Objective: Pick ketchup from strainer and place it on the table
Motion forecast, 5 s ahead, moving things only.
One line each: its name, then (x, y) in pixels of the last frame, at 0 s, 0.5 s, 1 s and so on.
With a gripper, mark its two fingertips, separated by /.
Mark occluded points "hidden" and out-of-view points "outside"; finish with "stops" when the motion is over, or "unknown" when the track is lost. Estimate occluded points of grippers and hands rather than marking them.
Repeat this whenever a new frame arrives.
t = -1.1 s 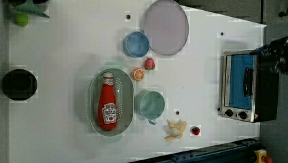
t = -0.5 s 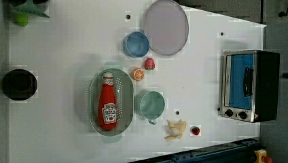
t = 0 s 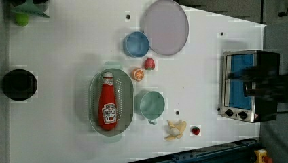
red ketchup bottle: (108, 103) (108, 103) (108, 103) (108, 103) (108, 103) (107, 102) (106, 101) (123, 103) (144, 95) (175, 71) (217, 57)
black robot gripper: (228, 77)/(246, 92) (161, 108)/(178, 110) (123, 118)/(140, 121) (107, 119)/(123, 122) (100, 119)/(117, 119) (98, 116)/(114, 117) (97, 114)/(112, 115) (112, 116)/(126, 117) (132, 108)/(147, 110) (163, 82)/(177, 84) (206, 63)/(221, 67)

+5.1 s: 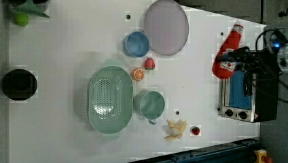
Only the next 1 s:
red ketchup bottle: (228, 54) (232, 65) (210, 77)
black robot gripper: (217, 59)/(232, 63) (223, 70)/(237, 76) (202, 80)/(214, 86)

